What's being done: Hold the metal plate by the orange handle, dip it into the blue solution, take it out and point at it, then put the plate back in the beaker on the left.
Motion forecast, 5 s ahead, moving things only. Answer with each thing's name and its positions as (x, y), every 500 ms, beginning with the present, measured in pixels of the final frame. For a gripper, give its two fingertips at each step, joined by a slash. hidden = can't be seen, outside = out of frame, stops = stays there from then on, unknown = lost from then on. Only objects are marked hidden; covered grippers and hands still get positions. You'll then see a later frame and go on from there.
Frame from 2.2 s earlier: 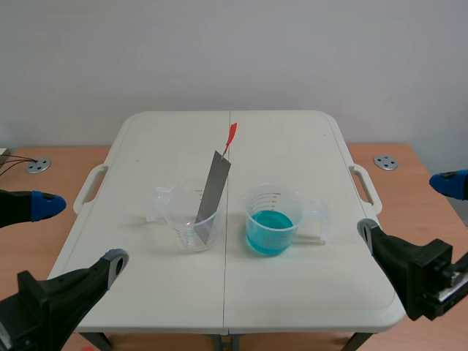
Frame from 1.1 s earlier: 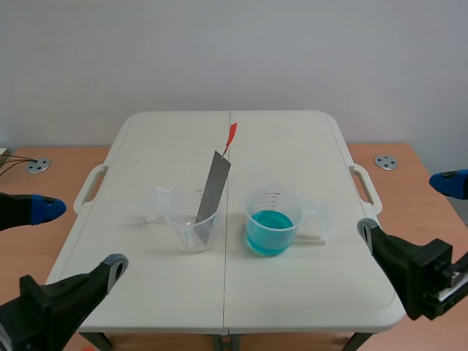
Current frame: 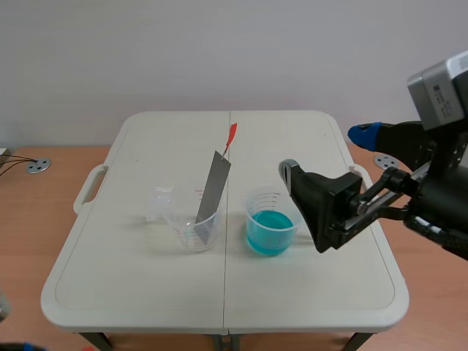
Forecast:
metal plate with orange handle: (214, 190) (214, 190) (214, 190) (214, 190) (214, 190) (214, 190) (214, 190) (211, 190) (207, 188) (202, 181) (197, 165)
robot's right gripper: (296, 166)/(359, 137) (242, 154)/(303, 139) (221, 138)/(280, 134) (205, 129)/(263, 129) (198, 134)/(252, 138) (186, 128)/(240, 134) (194, 132)/(233, 137) (200, 133)/(227, 136) (214, 134)/(215, 134) (200, 135)/(201, 135) (191, 121)/(192, 121)

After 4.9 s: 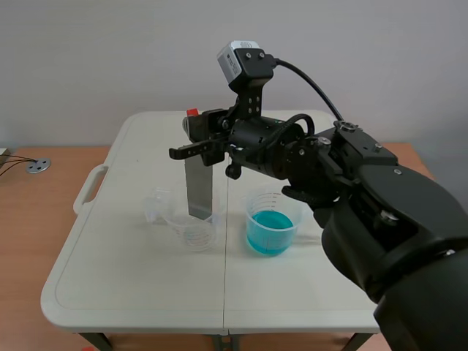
metal plate with orange handle: (198, 170) (191, 148) (188, 117) (226, 111) (265, 104) (291, 102) (296, 108) (298, 114) stops
robot's left gripper: outside outside outside outside outside outside (62, 197)/(62, 197) (168, 201)/(168, 201) (235, 197)/(235, 197) (232, 185)/(232, 185) (228, 176)/(228, 176)
robot's right gripper: (192, 124)/(193, 124) (182, 95)/(183, 95) (171, 51)/(173, 50) (205, 10)/(207, 9) (255, 28)/(257, 27) (288, 27)/(289, 27) (296, 42)/(297, 41) stops

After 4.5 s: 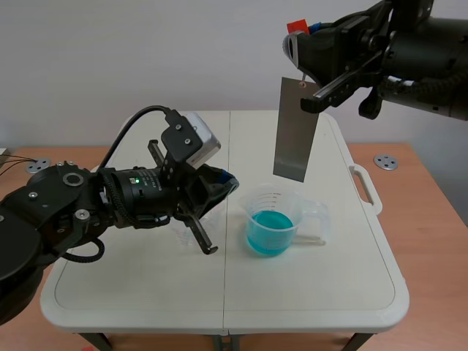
metal plate with orange handle: (296, 114) (296, 114) (295, 115) (295, 115) (295, 115) (290, 128) (288, 144) (282, 167) (280, 191) (283, 199) (284, 200)
robot's left gripper: (232, 185)/(232, 185) (228, 176)/(228, 176) (232, 167)/(232, 167) (191, 162)/(191, 162) outside outside outside outside outside outside outside
robot's right gripper: (296, 42)/(297, 42) (296, 42)/(297, 42) (296, 42)/(297, 42) (296, 42)/(297, 42) (296, 42)/(297, 42) (287, 59)/(288, 59) (282, 82)/(283, 81) (280, 109)/(281, 109) (283, 142)/(284, 141) (288, 153)/(289, 153) (288, 153)/(289, 152)

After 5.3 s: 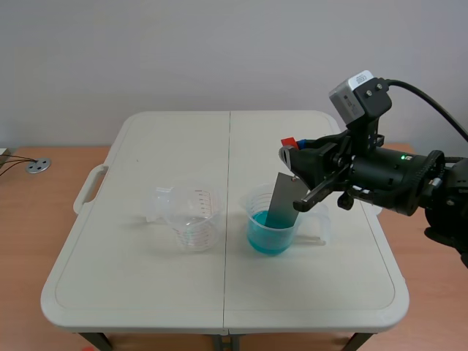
metal plate with orange handle: (284, 200) (284, 200) (284, 200) (284, 198) (285, 187) (283, 168) (284, 143) (281, 125) (279, 119) stops
robot's left gripper: outside outside outside outside outside outside outside outside (9, 229)/(9, 229) (143, 208)/(143, 208) (210, 199)/(210, 199)
robot's right gripper: (288, 151)/(289, 151) (288, 151)/(289, 151) (288, 151)/(289, 150) (288, 151)/(289, 150) (285, 138)/(286, 138) (284, 110)/(286, 109) (280, 81)/(281, 81) (273, 55)/(274, 55) (275, 39)/(276, 39) stops

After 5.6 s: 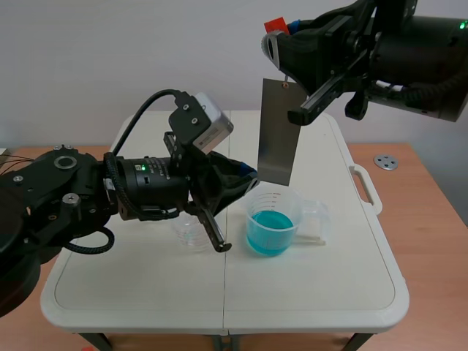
metal plate with orange handle: (279, 116) (279, 116) (279, 116) (277, 114) (261, 105) (229, 100) (205, 109) (185, 119) (179, 131) (175, 139) (174, 143)
robot's left gripper: (253, 179)/(253, 179) (254, 177)/(254, 177) (161, 173)/(161, 173) outside outside outside outside outside outside outside outside
robot's right gripper: (275, 41)/(276, 40) (275, 41)/(276, 40) (275, 41)/(276, 40) (275, 40)/(276, 40) (253, 32)/(255, 32) (207, 14)/(209, 13) (175, 21)/(176, 21) (160, 55)/(161, 54) (159, 69)/(160, 68) (159, 71)/(160, 70) (156, 95)/(157, 94)

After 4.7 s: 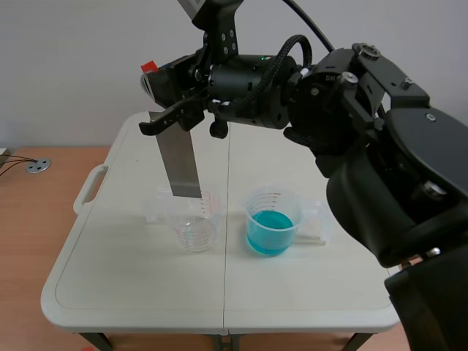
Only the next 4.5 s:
metal plate with orange handle: (174, 141) (174, 144) (175, 147) (180, 158) (188, 174) (195, 186) (196, 193) (199, 192) (204, 186) (207, 184)
robot's right gripper: (152, 78)/(153, 77) (156, 97)/(158, 96) (155, 84)/(157, 84) (158, 92)/(159, 91) (164, 123)/(165, 122) (184, 145)/(185, 145) (184, 145)/(186, 145) (184, 151)/(185, 150) (201, 136)/(224, 127) (199, 136)/(243, 121)

